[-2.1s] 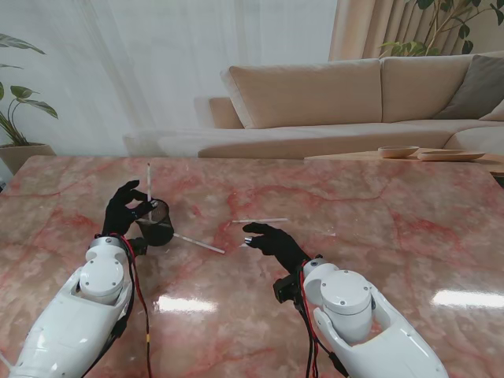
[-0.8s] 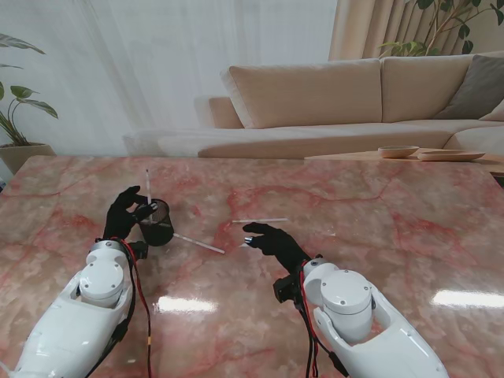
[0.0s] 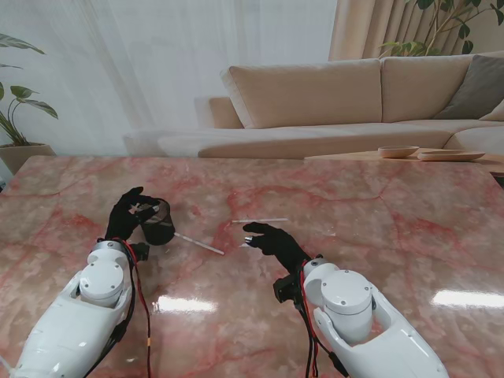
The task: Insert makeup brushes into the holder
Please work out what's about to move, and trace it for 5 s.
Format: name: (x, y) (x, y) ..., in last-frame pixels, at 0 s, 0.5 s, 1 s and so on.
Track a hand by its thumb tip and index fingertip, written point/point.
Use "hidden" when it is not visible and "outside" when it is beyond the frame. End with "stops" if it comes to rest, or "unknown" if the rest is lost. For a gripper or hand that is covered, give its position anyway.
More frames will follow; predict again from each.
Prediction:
left robot hand: (157, 209)/(158, 202) (158, 208)/(160, 201) (154, 203)/(154, 186) (161, 209)/(164, 183) (177, 223)/(183, 187) (185, 232)/(191, 197) (193, 242)/(199, 207) (197, 247)/(203, 213) (196, 248)/(201, 213) stops
right robot hand: (245, 239)/(243, 228) (245, 239)/(243, 228) (247, 238)/(245, 225) (251, 237)/(250, 220) (255, 235)/(257, 213) (256, 232)/(258, 211) (257, 230)/(259, 208) (259, 229)/(258, 210) (259, 227)/(256, 214) stops

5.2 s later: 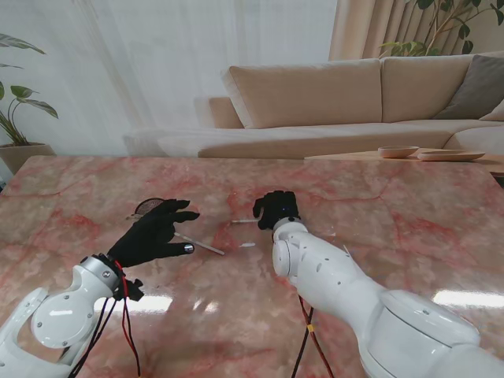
slim pale makeup brush: (260, 220) (260, 224) (260, 224) (260, 224) (260, 226) (261, 227) (261, 227) (261, 227) (260, 227) (259, 227) (259, 232)
right robot hand: (260, 226)/(256, 217) (261, 228)/(259, 220) (260, 228)/(258, 220) (260, 230)/(259, 221) (262, 232)/(259, 223) (262, 233)/(260, 224) (261, 233)/(260, 224) (259, 231)/(259, 224) (257, 231)/(257, 224) (257, 231)/(257, 224) (260, 236)/(259, 228)

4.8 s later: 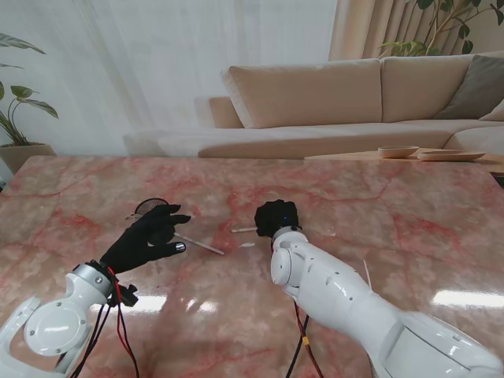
slim pale makeup brush: (259, 228) (259, 235) (259, 237) (258, 236) (259, 239) (260, 242) (259, 243) (262, 246) stops
right robot hand: (259, 233)/(258, 225) (261, 238)/(259, 232) (261, 241)/(257, 233) (261, 242)/(254, 233) (260, 245)/(255, 236) (260, 247)/(255, 240) (261, 246)/(257, 240) (264, 239)/(259, 233) (261, 247)/(258, 235) (255, 256)/(250, 244) (252, 260)/(249, 254)

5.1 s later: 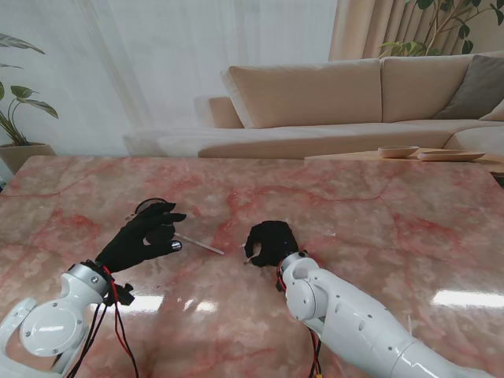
slim pale makeup brush: (262, 246) (264, 247) (266, 244) (264, 229) (255, 222) (246, 220) (237, 223) (232, 225) (230, 225) stops
left robot hand: (181, 245)/(187, 216) (180, 245)/(185, 216) (180, 245)/(185, 216) (186, 245)/(192, 215) (211, 250)/(220, 217) (230, 250)/(234, 218) (238, 243)/(231, 218) (239, 238)/(229, 219) (237, 238)/(228, 223) (234, 240)/(226, 229) (233, 241)/(223, 231)
right robot hand: (252, 261)/(249, 256) (251, 260)/(248, 256) (254, 255)/(251, 251) (252, 235)/(250, 230) (243, 223)/(244, 216) (237, 219)/(239, 210) (233, 223)/(235, 214) (230, 225)/(233, 216) (229, 226)/(232, 216) (229, 225)/(231, 216) (227, 226)/(224, 212)

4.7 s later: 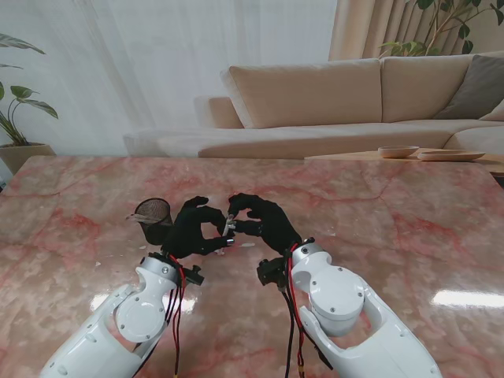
slim pale makeup brush: (227, 227) (226, 225) (215, 220) (191, 211) (153, 197) (135, 185) (139, 182) (146, 184) (154, 187) (159, 192) (160, 197)
left robot hand: (233, 241)/(224, 231) (232, 242)/(223, 231) (223, 236)/(215, 223) (201, 223)/(192, 211) (164, 201)/(154, 191) (146, 186)/(135, 179) (150, 183)/(139, 177) (156, 184)/(146, 179) (162, 187)/(153, 182) (167, 192)/(157, 187) (168, 195)/(159, 189)
right robot hand: (228, 225)/(231, 216) (227, 226)/(220, 210) (227, 225)/(222, 202) (228, 226)/(224, 201) (228, 231)/(225, 209) (226, 233)/(223, 215) (225, 234)/(224, 219) (227, 235)/(225, 220) (230, 235)/(228, 221) stops

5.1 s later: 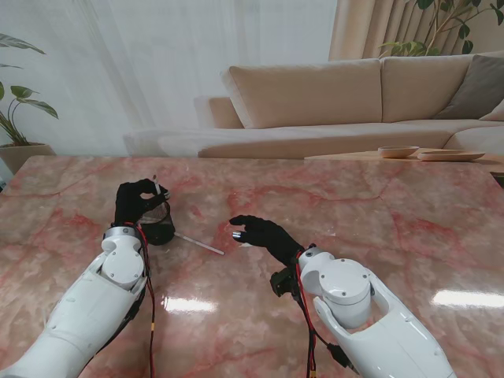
slim pale makeup brush: (161, 198) (159, 198) (161, 208) (161, 213) stops
left robot hand: (168, 195)/(159, 190) (166, 198)/(165, 189) (165, 198)/(164, 186) (162, 199)/(162, 182) (157, 201)/(161, 177) (164, 209)/(170, 184) (170, 214)/(176, 190) (170, 215)/(175, 190) (168, 214)/(173, 190) stops
right robot hand: (232, 235)/(229, 221) (232, 235)/(229, 221) (231, 235)/(228, 221) (230, 236)/(231, 220) (229, 238)/(237, 217) (210, 243)/(217, 221) (194, 249)/(201, 227) (190, 250)/(196, 232) (192, 250)/(194, 236) (194, 250)/(193, 240) (201, 249)/(199, 241)

